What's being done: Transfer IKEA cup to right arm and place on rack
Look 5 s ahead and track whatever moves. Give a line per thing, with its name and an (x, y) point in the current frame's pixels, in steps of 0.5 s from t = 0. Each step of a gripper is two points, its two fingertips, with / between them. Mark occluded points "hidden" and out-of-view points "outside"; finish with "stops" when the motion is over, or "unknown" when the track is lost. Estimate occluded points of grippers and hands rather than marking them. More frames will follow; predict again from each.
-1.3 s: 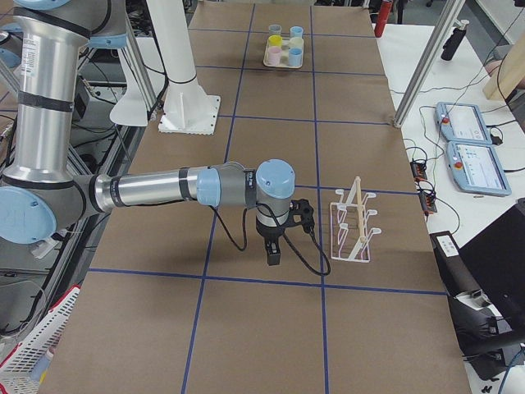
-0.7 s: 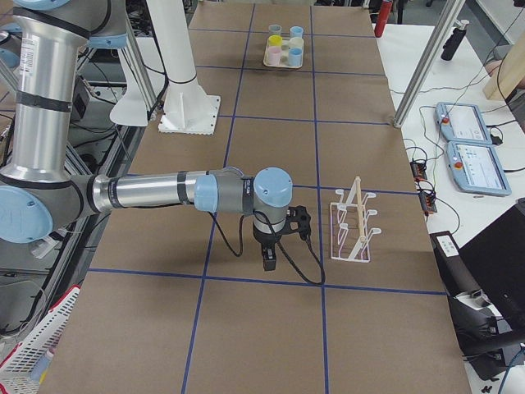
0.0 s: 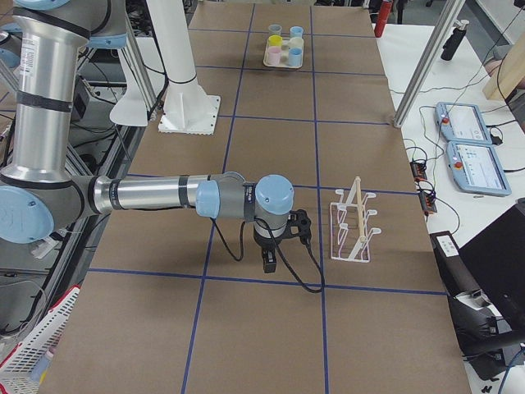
light grey cup: (275, 32) (275, 32) (275, 32) (275, 32) (276, 30) (278, 27) (279, 25) (287, 18) (296, 10) (299, 13) (297, 23)
robot's left gripper: outside/(287, 2) (281, 14)/(280, 19) (279, 19)/(277, 24) (278, 20)/(277, 25) (276, 25)/(274, 30) (274, 30)/(274, 30) (276, 25)/(276, 25) (284, 9)/(284, 9) (293, 1)/(293, 2) (293, 9)/(293, 9) (292, 22)/(293, 22)
robot's right gripper: (264, 239)/(268, 267) (269, 240)/(276, 268) (273, 250)/(281, 278) (275, 249)/(282, 276) (275, 248)/(283, 276) (275, 248)/(283, 276) (278, 245)/(286, 273) (298, 219)/(307, 244) (316, 178)/(324, 202) (324, 135)/(329, 158) (320, 103)/(323, 126)

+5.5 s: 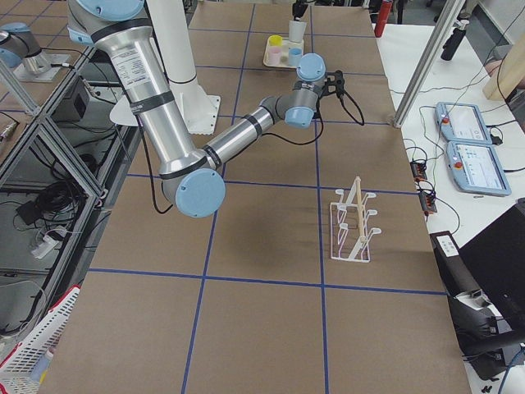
light grey cup: (297, 31) (304, 37) (312, 44) (315, 43) (313, 35) (311, 26) (307, 20) (304, 16) (302, 15) stops
robot's left gripper: (293, 29)/(293, 29) (302, 34)/(302, 34) (308, 43)/(308, 43) (309, 48)/(309, 48) (307, 41)/(307, 41) (303, 29)/(303, 29) (296, 23)/(297, 23) (293, 18)/(294, 18) (293, 17)/(293, 16) stops
robot's right gripper: (312, 89)/(314, 111) (307, 75)/(307, 97) (304, 67)/(303, 88) (304, 59)/(302, 81) (303, 46)/(302, 69) (305, 31)/(303, 54) (305, 18)/(304, 42) (302, 14)/(302, 37) (302, 11)/(301, 34) (303, 10)/(302, 32) (303, 8)/(302, 29)

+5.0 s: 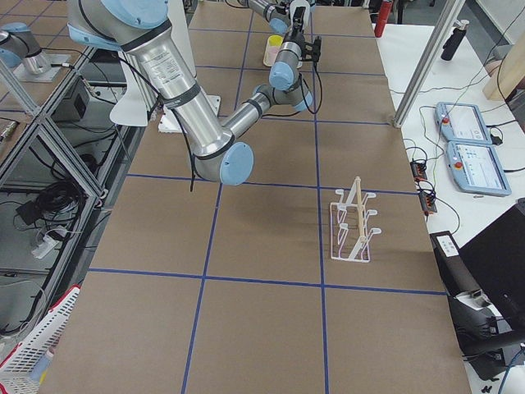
light grey cup: (299, 14) (299, 14) (299, 14) (301, 21) (312, 52) (322, 83) (331, 111) (341, 138) (339, 154) (336, 170) (335, 181)
robot's left gripper: (289, 17)/(290, 16) (289, 16)/(289, 16) (288, 17)/(291, 16) (281, 18)/(301, 8) (287, 27)/(302, 13) (297, 35)/(309, 21) (303, 38)/(314, 26) (310, 36)/(321, 25) (326, 18)/(333, 11) (333, 10)/(338, 8) (333, 8)/(337, 8)
robot's right gripper: (303, 8)/(302, 29) (302, 9)/(301, 27) (302, 11)/(301, 27) (303, 13)/(302, 28) (312, 43)/(313, 59) (330, 85)/(333, 101) (342, 108)/(343, 126) (342, 126)/(345, 143) (340, 145)/(343, 161) (337, 158)/(341, 173) (340, 168)/(345, 183)

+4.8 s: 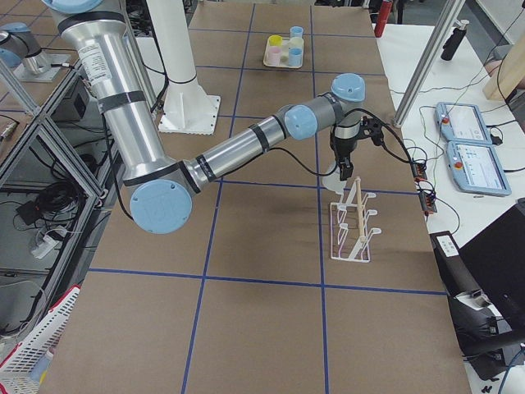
light grey cup: (335, 179) (336, 184) (338, 188) (339, 193) (338, 196) stops
robot's left gripper: (333, 8)/(338, 8) (332, 8)/(337, 7) (331, 7)/(336, 7) (330, 7)/(334, 8) (317, 11)/(320, 15) (293, 17)/(295, 23) (282, 20)/(282, 28) (277, 28)/(277, 35) (274, 34)/(273, 41) (273, 39)/(272, 41) (271, 33)/(271, 33)
robot's right gripper: (338, 164)/(343, 179) (343, 170)/(348, 185) (344, 178)/(348, 192) (343, 180)/(347, 195) (342, 174)/(349, 194) (342, 170)/(349, 190) (341, 167)/(348, 188) (340, 164)/(347, 185) (335, 161)/(342, 182) stops

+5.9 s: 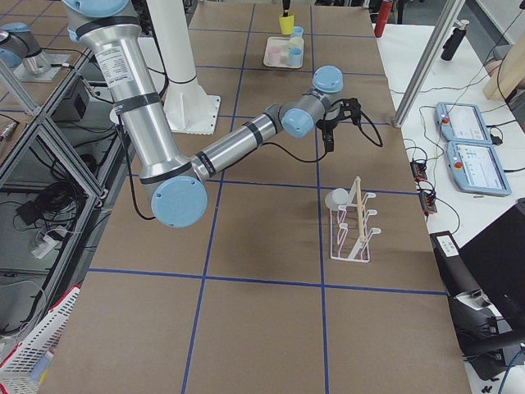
yellow cup: (286, 24) (291, 28) (296, 31) (301, 35) (294, 32) (287, 29) (281, 26) (281, 26) (281, 27) (286, 47) (292, 70)
robot's left gripper: (284, 19)/(284, 19) (291, 30)/(291, 30) (295, 40)/(295, 40) (294, 37)/(294, 37) (284, 30)/(285, 29) (275, 28)/(275, 28) (271, 29)/(272, 28) (271, 29)/(271, 29) (269, 29)/(272, 27) (275, 25)/(290, 13) (288, 30)/(299, 20)
robot's right gripper: (324, 130)/(328, 151) (311, 104)/(311, 126) (302, 80)/(301, 104) (291, 59)/(289, 82) (277, 38)/(276, 58) (280, 26)/(279, 46) (282, 23)/(281, 43) (282, 24)/(281, 40) (282, 24)/(282, 38) (285, 28)/(285, 42) (291, 63)/(293, 78)

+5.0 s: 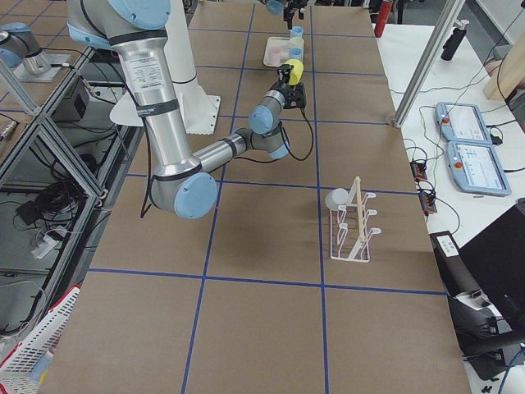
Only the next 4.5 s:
yellow cup: (293, 72) (320, 103) (344, 127) (342, 155) (341, 182) (340, 196) (342, 199) (343, 202) stops
robot's left gripper: (289, 30)/(299, 21) (295, 29)/(302, 24) (306, 25)/(309, 24) (309, 19)/(311, 24) (305, 14)/(308, 20) stops
robot's right gripper: (292, 66)/(294, 81) (314, 100)/(318, 117) (341, 121)/(347, 138) (350, 146)/(359, 162) (343, 176)/(351, 192) (336, 191)/(344, 207) (338, 193)/(346, 208) (344, 190)/(352, 204) (344, 192)/(352, 207) (344, 195)/(352, 209)

